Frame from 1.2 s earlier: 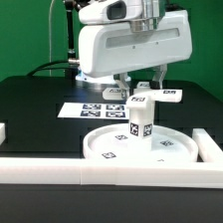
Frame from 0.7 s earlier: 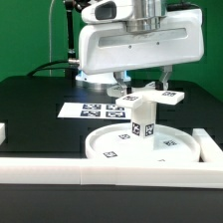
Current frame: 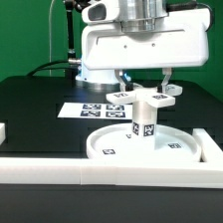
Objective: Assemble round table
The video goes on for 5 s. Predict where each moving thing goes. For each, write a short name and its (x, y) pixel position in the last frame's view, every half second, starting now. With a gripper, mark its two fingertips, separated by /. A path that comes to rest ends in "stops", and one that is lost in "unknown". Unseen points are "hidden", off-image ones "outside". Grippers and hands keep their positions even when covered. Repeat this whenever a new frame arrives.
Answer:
gripper: (132, 95)/(158, 95) (136, 94)/(156, 97) (141, 94)/(153, 98) (146, 93)/(149, 98) (147, 92)/(150, 99) (146, 81)/(157, 87) (141, 83)/(171, 85) (138, 84)/(177, 82) (137, 87)/(175, 81) (138, 88)/(169, 81) (143, 91)/(162, 82)

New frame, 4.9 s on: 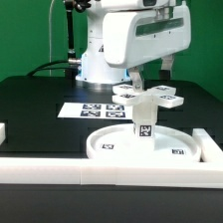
gripper: (143, 90)/(164, 81) (145, 92)/(154, 83) (150, 94)/(145, 84) (148, 97)/(144, 86) (147, 102)/(143, 90) (143, 100)/(142, 92) (137, 99)/(146, 92) (133, 98)/(151, 93) (131, 97)/(156, 94) (131, 96)/(158, 95) (129, 79)/(169, 77)

